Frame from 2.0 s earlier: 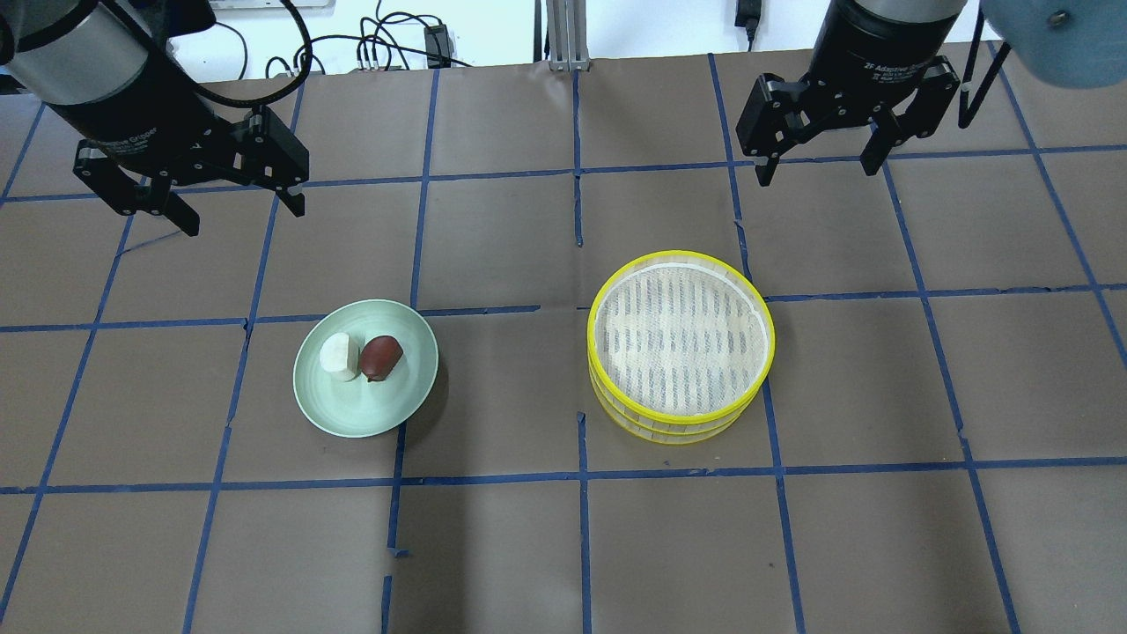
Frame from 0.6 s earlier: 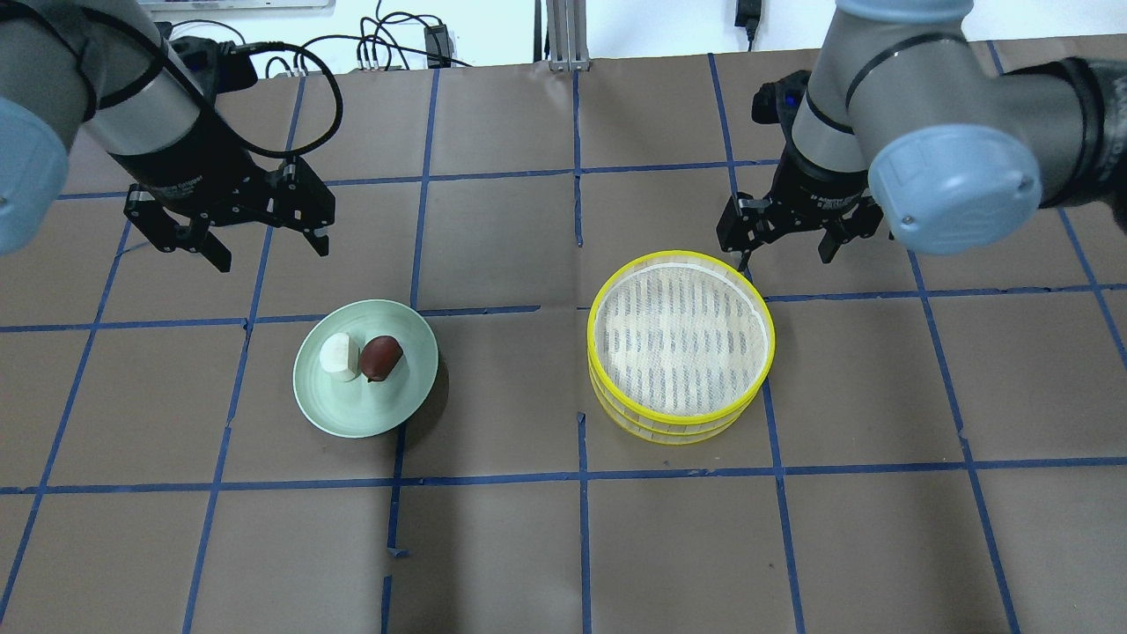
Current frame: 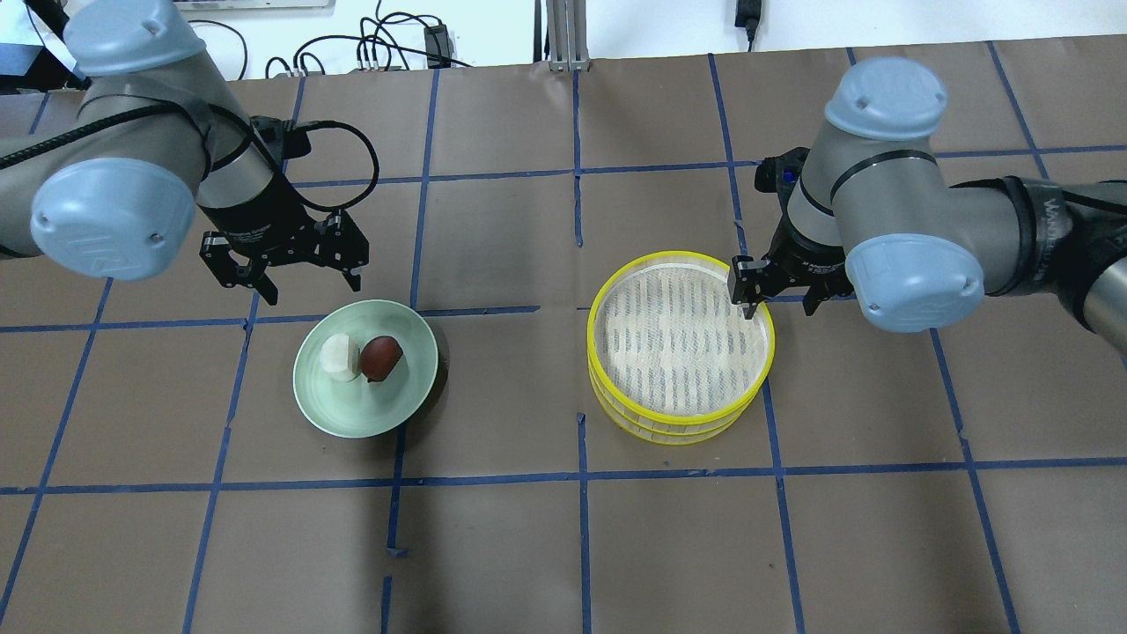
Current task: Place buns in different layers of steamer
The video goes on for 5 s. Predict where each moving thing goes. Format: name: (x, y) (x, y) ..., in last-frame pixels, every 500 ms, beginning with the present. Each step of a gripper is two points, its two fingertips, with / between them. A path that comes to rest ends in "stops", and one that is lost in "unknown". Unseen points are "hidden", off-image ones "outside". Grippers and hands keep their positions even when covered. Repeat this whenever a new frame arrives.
white bun: (338, 356) (338, 356) (338, 356) (338, 356) (338, 356) (338, 356) (337, 356) (317, 334) (320, 295) (404, 275) (527, 283)
yellow-rimmed steamer tier: (680, 340) (680, 334) (681, 329) (726, 314) (785, 296) (845, 282) (869, 285) stops
robot's left gripper: (277, 298)/(353, 286) (273, 311)/(344, 303) (283, 318)/(349, 311) (302, 327)/(362, 319) (305, 340)/(361, 332) (308, 346)/(360, 338) (324, 342)/(343, 339) (318, 321)/(322, 320) (287, 273)/(292, 272) (397, 255)/(401, 253) (517, 265)/(520, 263)
robot's right gripper: (747, 307)/(808, 304) (757, 315)/(790, 313) (767, 317)/(776, 316) (771, 311)/(777, 310) (853, 272)/(860, 272) (949, 269)/(955, 269) (964, 272)/(971, 272) stops

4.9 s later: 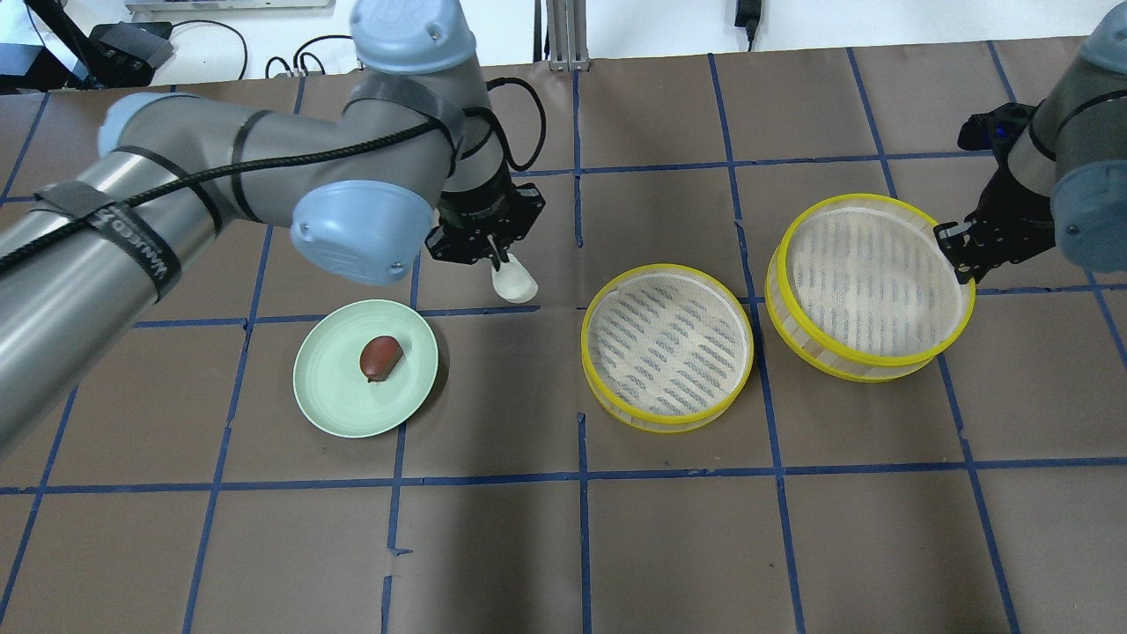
white bun: (514, 282) (582, 291) (624, 301) (645, 293) (659, 287) hidden hidden hidden hidden hidden hidden
yellow-rimmed steamer tier: (870, 287) (870, 287) (870, 287) (863, 287) (824, 284) (736, 283) (699, 301) (671, 316) (670, 320) stops
robot's left gripper: (498, 263)/(502, 261) (568, 274)/(571, 272) (609, 287)/(614, 284) (610, 294)/(648, 267) (458, 268)/(524, 249) (352, 332)/(417, 318) (334, 353)/(399, 339) (339, 351)/(402, 336) (346, 354)/(406, 339) (359, 351)/(402, 340) (378, 330)/(385, 328)
robot's right gripper: (964, 274)/(970, 274) (963, 274)/(970, 274) (963, 275)/(970, 274) (963, 274)/(970, 274) (927, 269)/(934, 268) (809, 263)/(816, 262) (755, 282)/(761, 281) (756, 290)/(762, 288) (759, 295)/(765, 294) stops

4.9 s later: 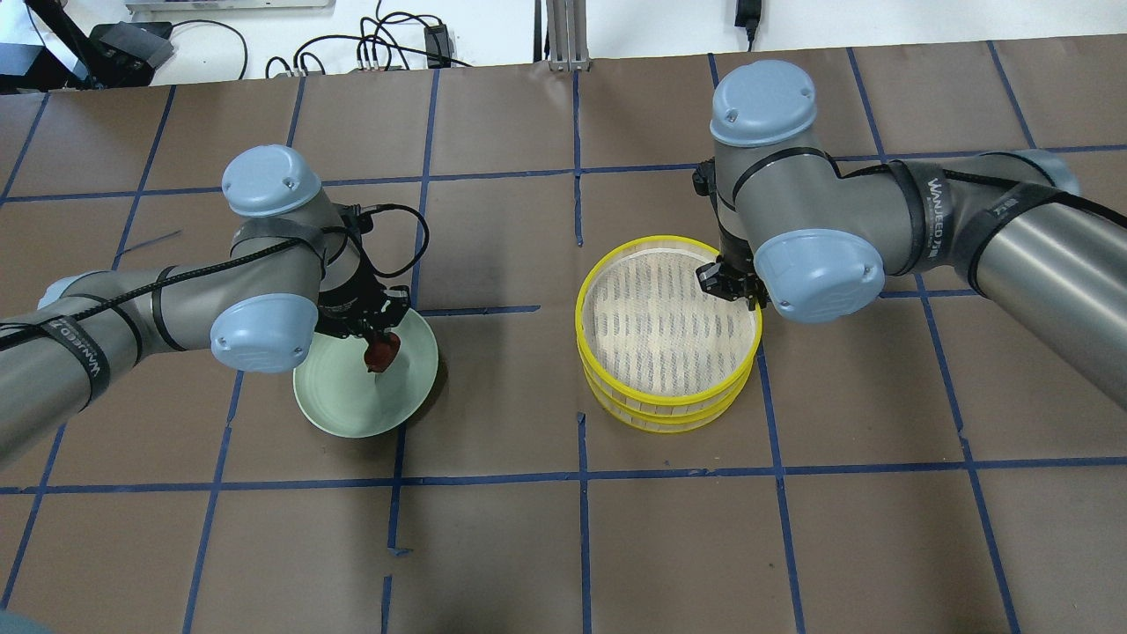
reddish-brown bun: (382, 350) (403, 296) (427, 275) (468, 269) (579, 269) (624, 275) (651, 282) stops
robot's left gripper: (376, 337)/(386, 334) (396, 288)/(402, 286) (425, 253)/(431, 251) (457, 255)/(463, 252) (573, 254)/(578, 251) (633, 283)/(643, 276) (614, 295)/(673, 255) (471, 217)/(544, 194) (268, 223)/(351, 204) (191, 266)/(283, 243) (183, 267)/(276, 247)
robot's right gripper: (754, 301)/(759, 299) (759, 306)/(765, 304) (746, 305)/(778, 297) (738, 247)/(819, 235) (783, 163)/(875, 160) (777, 145)/(874, 143) (778, 154)/(874, 151) stops

